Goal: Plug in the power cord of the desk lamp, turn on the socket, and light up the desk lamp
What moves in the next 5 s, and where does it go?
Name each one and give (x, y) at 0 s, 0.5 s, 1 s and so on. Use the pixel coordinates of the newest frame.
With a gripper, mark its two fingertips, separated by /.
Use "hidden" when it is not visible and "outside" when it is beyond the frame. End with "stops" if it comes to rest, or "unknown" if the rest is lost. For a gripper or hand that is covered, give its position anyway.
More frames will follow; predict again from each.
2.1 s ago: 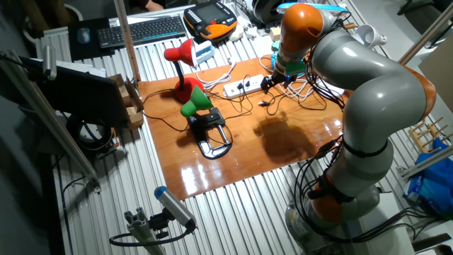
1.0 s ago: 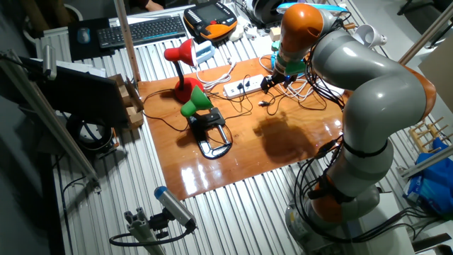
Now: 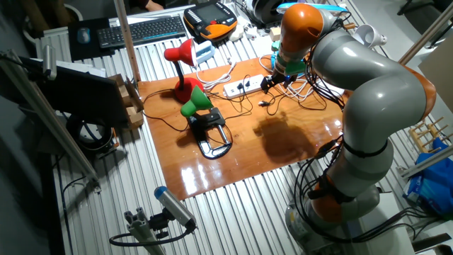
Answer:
gripper: (265, 92)/(283, 88) (268, 93)/(281, 88) (271, 93)/(276, 90) (273, 91)/(273, 91) (273, 92)/(273, 92) (273, 90)/(273, 90) (273, 88)/(273, 88) (272, 82)/(272, 82) stops

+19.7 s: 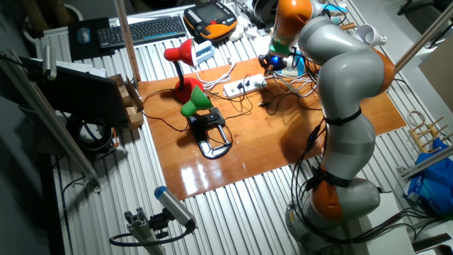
gripper: (265, 73)/(268, 74) (265, 75)/(268, 76) (264, 76)/(267, 78) (262, 76)/(265, 78) (261, 76)/(264, 79) (260, 77)/(261, 79) stops

